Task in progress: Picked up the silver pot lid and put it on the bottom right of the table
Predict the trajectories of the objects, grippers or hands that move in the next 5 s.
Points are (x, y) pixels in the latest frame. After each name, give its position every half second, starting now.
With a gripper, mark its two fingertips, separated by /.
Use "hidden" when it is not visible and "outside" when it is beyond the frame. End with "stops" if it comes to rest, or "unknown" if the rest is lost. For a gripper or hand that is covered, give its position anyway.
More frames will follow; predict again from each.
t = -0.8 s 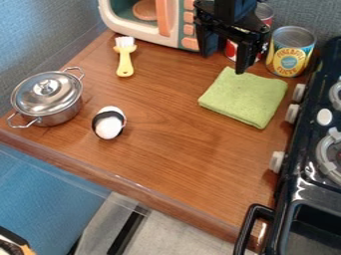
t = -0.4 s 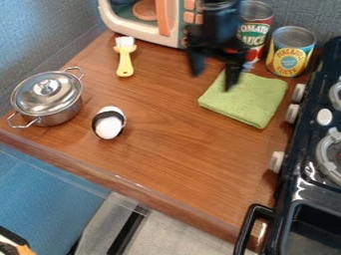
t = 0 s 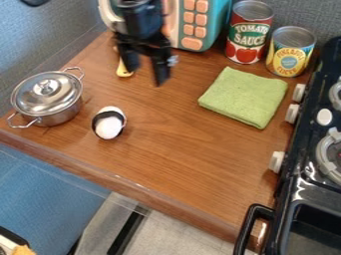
silver pot lid: (46, 93) (46, 93) (46, 93) (46, 93) (46, 92) (45, 90) (53, 83) (101, 59) (173, 98) (190, 151) (196, 166)
black robot gripper: (131, 71)/(160, 85) (72, 72)/(102, 86) (13, 72)/(45, 87) (11, 84)/(44, 97) (20, 86)/(44, 96) (33, 87)/(45, 91) (45, 79)/(54, 83) (92, 54)/(101, 58) (163, 94)/(173, 98) (179, 145)/(189, 151) (176, 150)/(204, 167)

